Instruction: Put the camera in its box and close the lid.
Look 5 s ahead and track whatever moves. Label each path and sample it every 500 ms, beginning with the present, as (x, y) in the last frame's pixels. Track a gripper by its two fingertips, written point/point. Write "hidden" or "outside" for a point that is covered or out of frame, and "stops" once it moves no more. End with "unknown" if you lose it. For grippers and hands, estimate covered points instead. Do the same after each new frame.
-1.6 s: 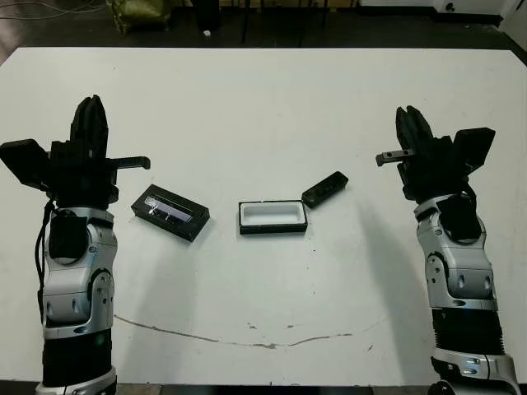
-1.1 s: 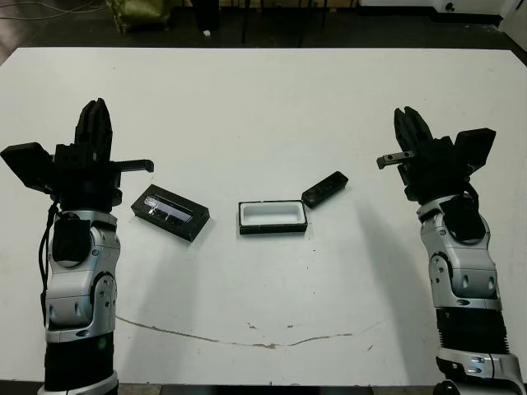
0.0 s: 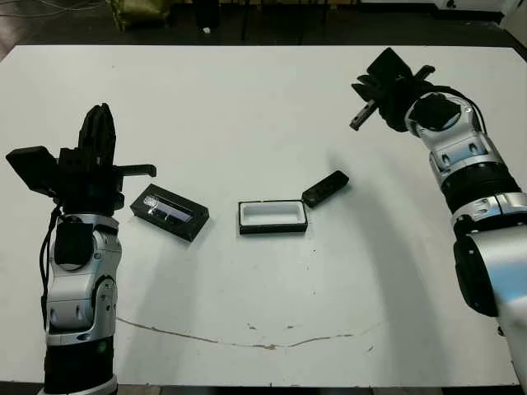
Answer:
small black camera: (325, 189) (325, 189) (325, 189) (325, 189) (325, 190) (326, 193) (326, 195) (328, 201) (331, 206) (333, 212) (332, 217)
right gripper: (352, 85)/(357, 77) (335, 110)/(339, 102) (321, 133)/(324, 126) (320, 151)/(322, 144) (326, 167)/(328, 160) (333, 174)/(334, 166) (337, 178)/(338, 170) (338, 187)/(339, 179) (339, 197)/(340, 189) (339, 205)/(340, 197) (337, 210)/(338, 202)

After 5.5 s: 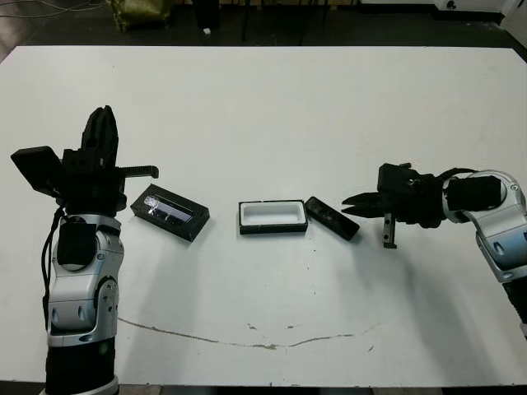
small black camera: (332, 218) (332, 218) (332, 218) (332, 218) (332, 218) (332, 218) (331, 218) (329, 208) (344, 182) (339, 124) (299, 159)
left gripper: (100, 107)/(108, 105) (96, 114)/(105, 112) (95, 116)/(104, 114) (96, 118)/(105, 116) (97, 119)/(105, 117) (98, 120)/(106, 118) (98, 120)/(106, 118) (98, 120)/(106, 118) (98, 121)/(107, 119) (100, 123)/(108, 121) (100, 125)/(108, 123)
right gripper: (342, 211)/(343, 202) (366, 160)/(371, 151) (357, 196)/(366, 181) (343, 226)/(371, 183) (337, 236)/(365, 194) (339, 236)/(353, 218) (331, 239)/(346, 219) (331, 227)/(343, 209) (347, 200)/(360, 182) (345, 145)/(357, 120) (312, 175)/(315, 151)

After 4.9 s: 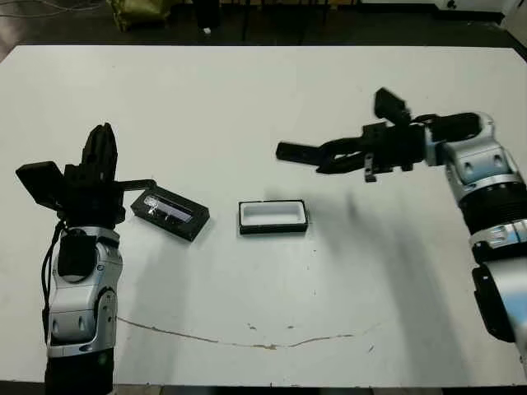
small black camera: (304, 155) (282, 175) (280, 190) (277, 202) (273, 208) (272, 212) stops
left gripper: (100, 124)/(108, 123) (102, 128)/(110, 126) (103, 128)/(111, 126) (103, 128)/(111, 126) (103, 128)/(111, 126) (103, 128)/(111, 126) (104, 129)/(112, 127) (104, 130)/(112, 127) (104, 130)/(112, 128) (104, 124)/(112, 123) (101, 108)/(111, 109)
right gripper: (316, 171)/(319, 147) (297, 189)/(296, 165) (298, 202)/(295, 178) (293, 213)/(288, 190) (290, 219)/(284, 195) (289, 222)/(283, 198) (286, 223)/(280, 199) (284, 230)/(277, 198) (282, 234)/(272, 185) (308, 213)/(302, 168) (371, 188)/(376, 173)

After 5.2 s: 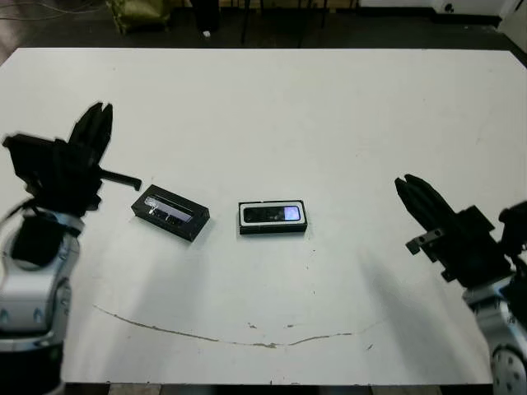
black box lid: (170, 213) (170, 213) (170, 213) (170, 213) (170, 213) (170, 213) (168, 216) (164, 224) (163, 230) (163, 235) (165, 239)
left gripper: (100, 102)/(110, 104) (119, 93)/(125, 100) (140, 126)/(145, 132) (161, 159)/(164, 163) (162, 171)/(165, 176) (161, 175)/(164, 180) (154, 186)/(154, 191) (155, 198)/(153, 203) (151, 208)/(149, 213) (142, 215)/(140, 221) (133, 225)/(131, 231)
right gripper: (397, 179)/(406, 174) (413, 186)/(422, 184) (411, 187)/(421, 185) (409, 188)/(419, 186) stops

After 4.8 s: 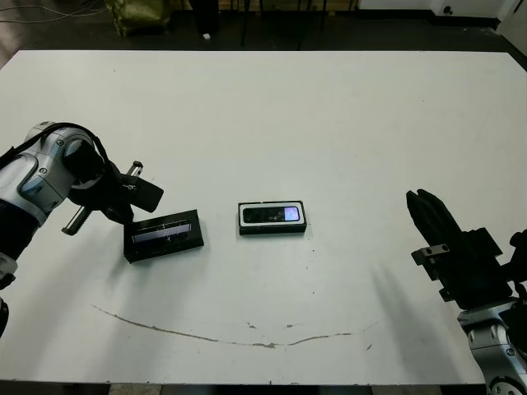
black box lid: (164, 236) (167, 244) (171, 253) stops
left gripper: (133, 219)/(130, 225) (134, 235)/(132, 241) (148, 248)/(145, 254) (141, 228)/(139, 234) (117, 188)/(125, 196) (100, 175)/(127, 187) (111, 189)/(170, 225) (135, 206)/(188, 254) (147, 224)/(194, 269) (148, 232)/(194, 274) (148, 237)/(193, 278)
right gripper: (409, 191)/(419, 189) (410, 190)/(421, 188) (410, 190)/(420, 189) (408, 192)/(418, 190) (405, 193)/(415, 192) (402, 195)/(412, 193) (398, 198)/(408, 196) (396, 199)/(406, 197) stops

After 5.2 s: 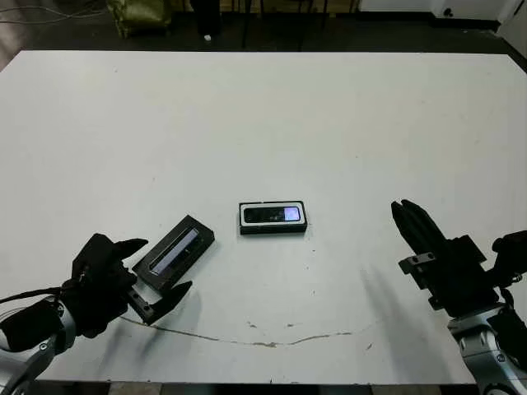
black box lid: (173, 256) (173, 256) (172, 254) (171, 251) (178, 206) (199, 146) (223, 158) (238, 175) (246, 188) (247, 193) (248, 199)
left gripper: (148, 241)/(193, 281) (155, 248)/(195, 287) (152, 251)/(188, 280) (148, 252)/(181, 273) (149, 205)/(183, 232) (167, 140)/(196, 176) (197, 148)/(215, 185) (214, 163)/(228, 201) (223, 176)/(236, 213) (225, 181)/(237, 217) (227, 187)/(238, 221)
right gripper: (394, 202)/(403, 200) (392, 203)/(401, 201) (392, 203)/(401, 202) (392, 204)/(402, 202) (390, 205)/(399, 203) (387, 207)/(396, 206) (384, 209)/(393, 207) (383, 210)/(392, 209) stops

